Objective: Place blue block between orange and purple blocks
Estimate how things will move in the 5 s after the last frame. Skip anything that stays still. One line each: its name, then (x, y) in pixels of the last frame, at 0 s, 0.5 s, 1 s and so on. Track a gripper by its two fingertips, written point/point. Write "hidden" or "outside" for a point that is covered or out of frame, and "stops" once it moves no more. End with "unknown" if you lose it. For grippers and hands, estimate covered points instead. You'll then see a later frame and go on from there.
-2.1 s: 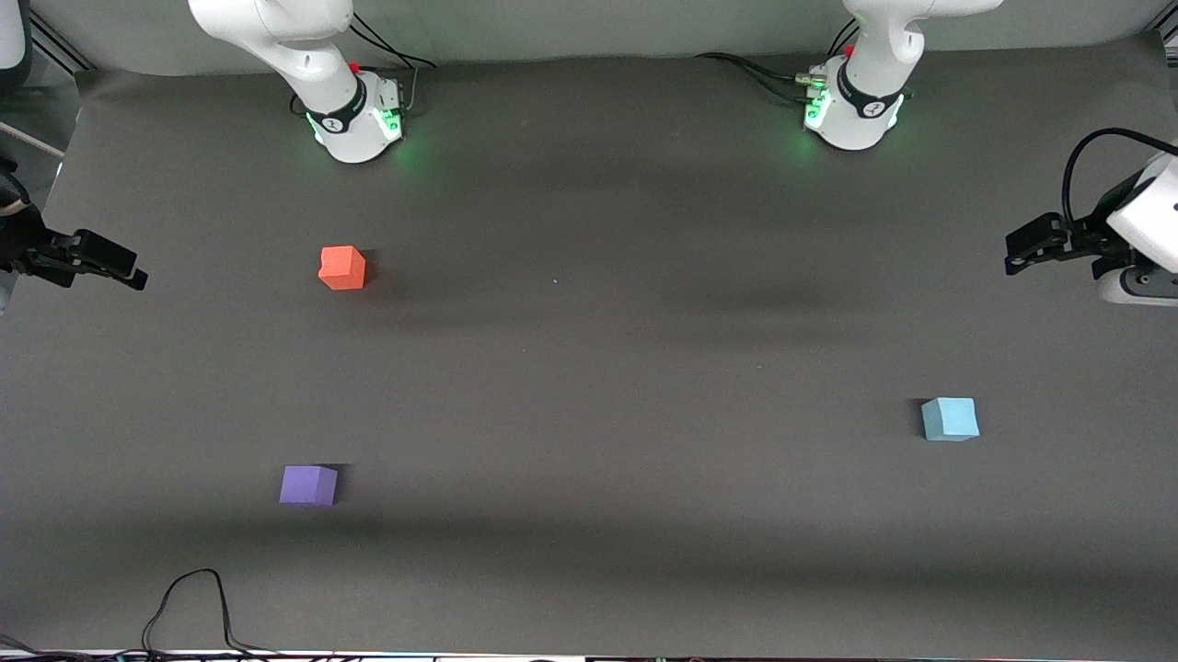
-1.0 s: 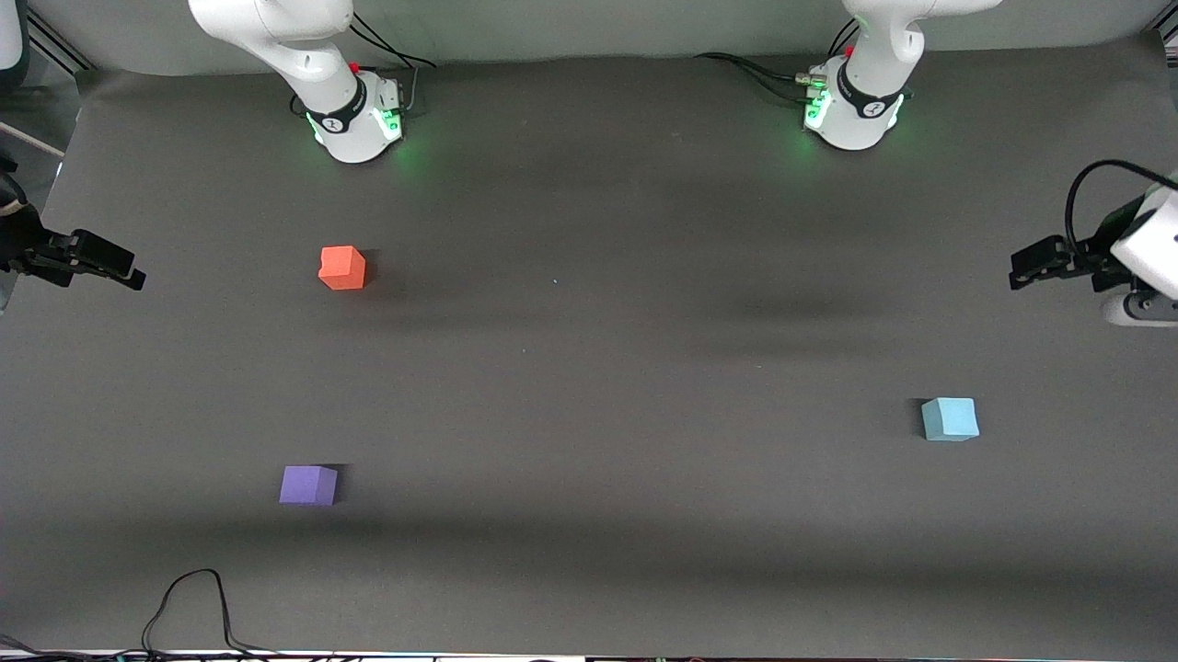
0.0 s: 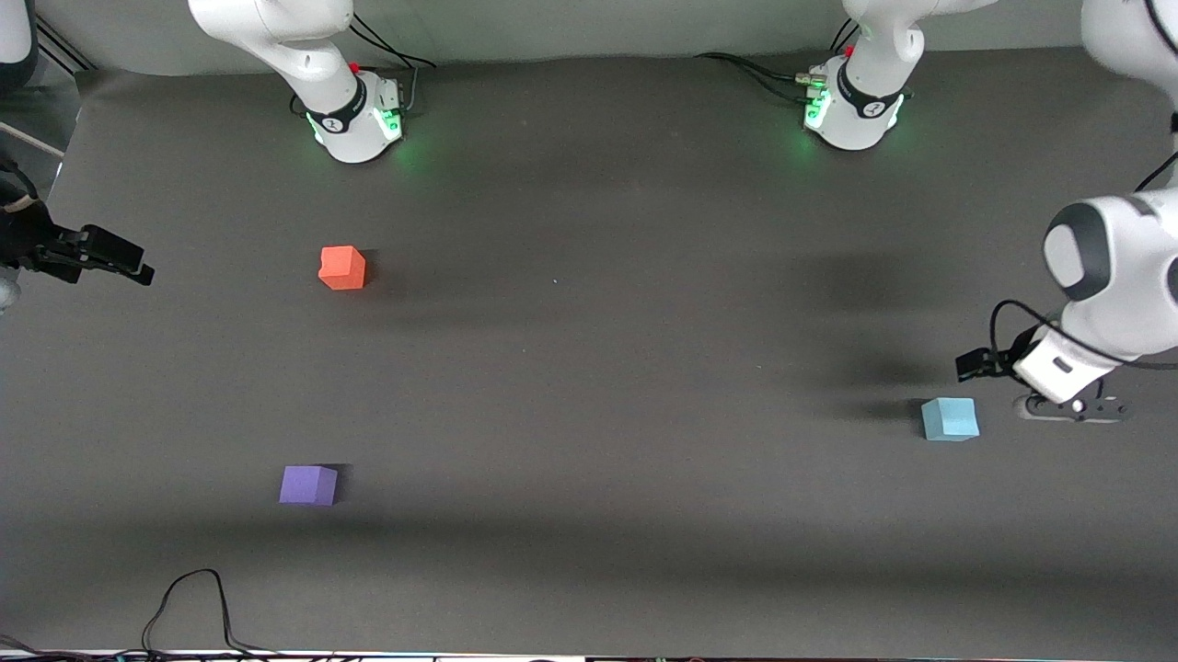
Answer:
light blue block: (950, 419) (950, 419) (950, 419) (950, 419) (950, 419) (955, 421) (1010, 398) (894, 371) (782, 348) hidden (545, 315)
robot's left gripper: (963, 378)/(1021, 380) (934, 414)/(988, 416) (930, 425)/(983, 427) (930, 427)/(982, 430) (935, 429)/(967, 430) (942, 432)/(973, 432) (998, 409)/(1035, 409) (886, 393)/(924, 389) (652, 333)/(688, 324) (525, 298)/(556, 295) (527, 322)/(556, 320)

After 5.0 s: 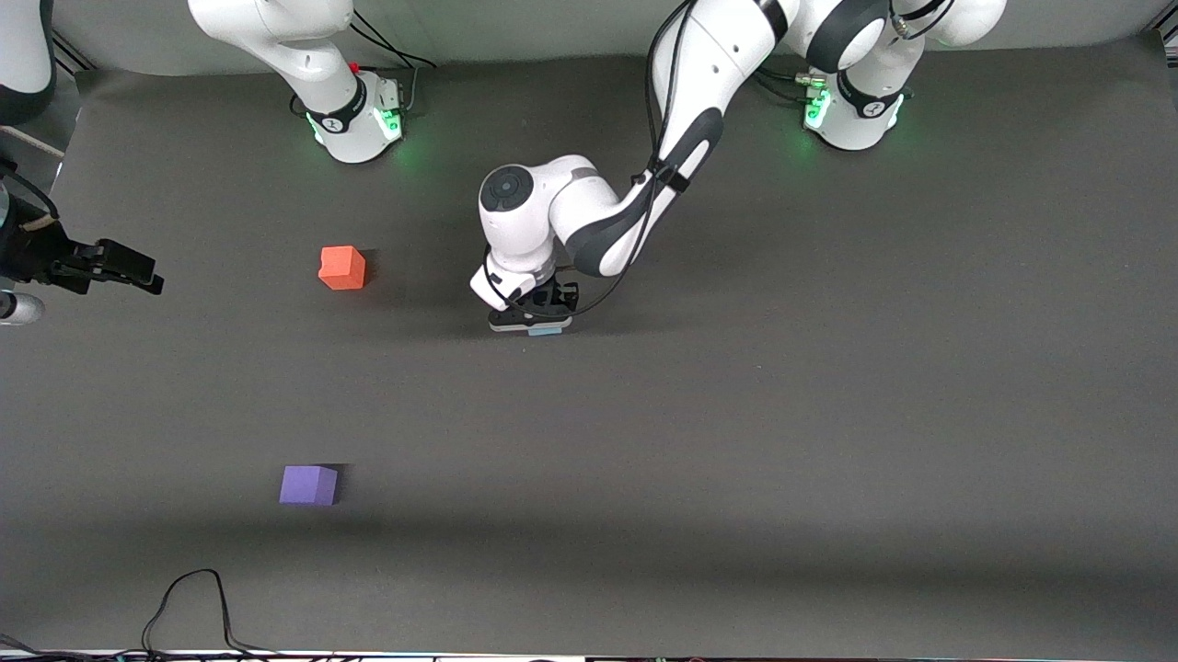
light blue block: (545, 314) (548, 320) (548, 320) hidden (548, 320) (548, 320) (548, 320) (548, 320) (548, 320) (493, 321) (416, 323)
robot's left gripper: (526, 322)/(555, 320) (532, 329)/(562, 327) (518, 331)/(566, 328) (594, 371)/(653, 363) (833, 372)/(895, 366) (1011, 314)/(1079, 312) (1032, 273)/(1111, 272) (1016, 265)/(1096, 266) (1013, 266)/(1092, 268) stops
robot's right gripper: (90, 287)/(157, 288) (110, 292)/(177, 291) (173, 293)/(241, 283) (292, 304)/(353, 293) (425, 313)/(483, 302) (492, 315)/(543, 308) (518, 320)/(566, 315) (523, 326)/(569, 321) (532, 328)/(563, 326) (510, 333)/(538, 333) (422, 338)/(454, 337)

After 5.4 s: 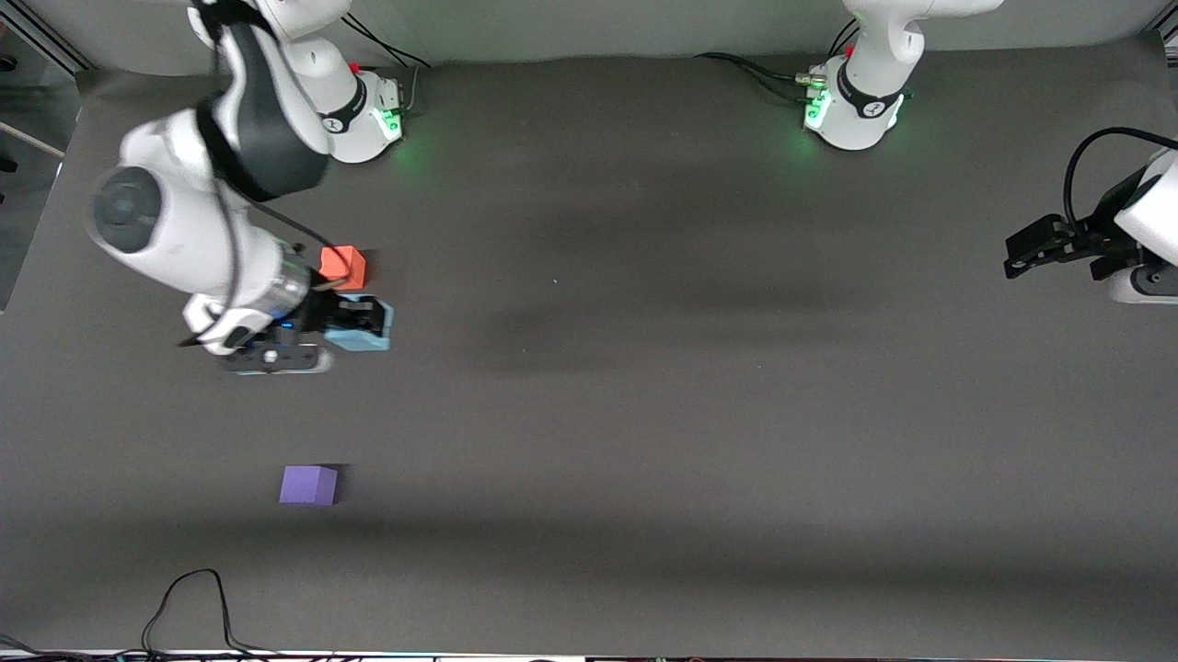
light blue block: (361, 324) (309, 338) (257, 352) (252, 366) (270, 366) (289, 368) (306, 370) (323, 371) stops
robot's right gripper: (349, 332)/(382, 331) (233, 340)/(267, 337) (207, 355)/(239, 353) (240, 375)/(270, 374) (258, 374)/(287, 374) (276, 374)/(303, 373) (295, 375)/(321, 375) (311, 377)/(337, 377) (320, 379)/(345, 377) (308, 379)/(351, 376) (297, 380)/(341, 378)

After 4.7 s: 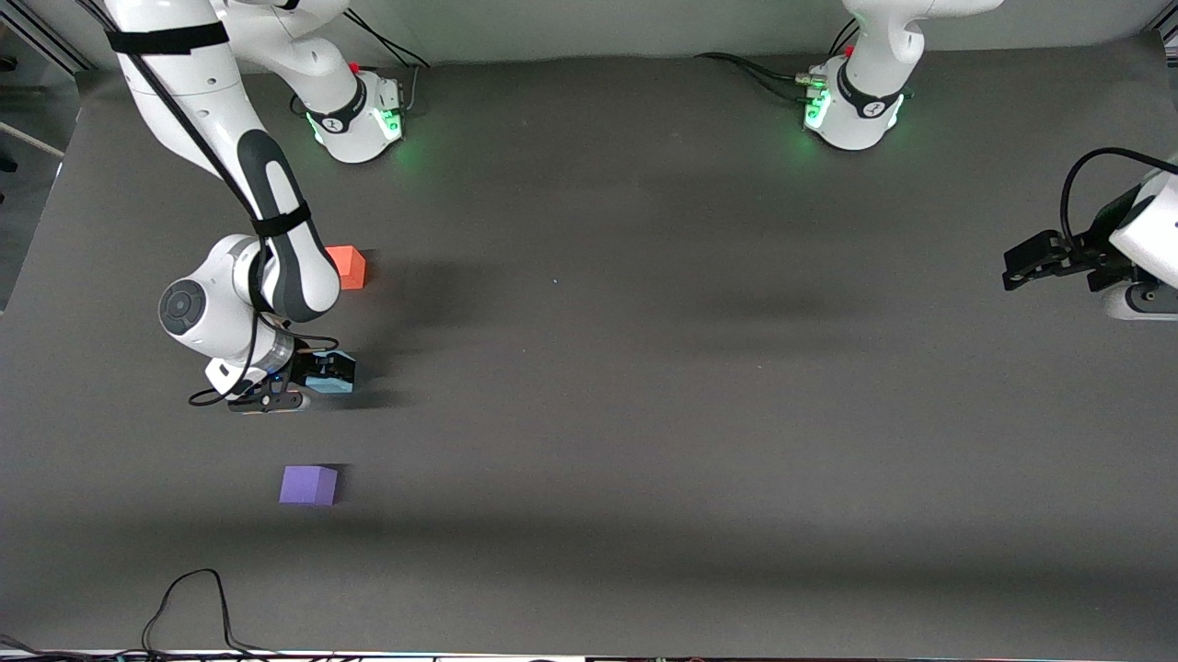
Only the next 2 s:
robot's right gripper: (305, 380)/(349, 378) (270, 371)/(314, 367) (178, 321)/(231, 312) (120, 250)/(177, 241) (156, 235)/(219, 229)

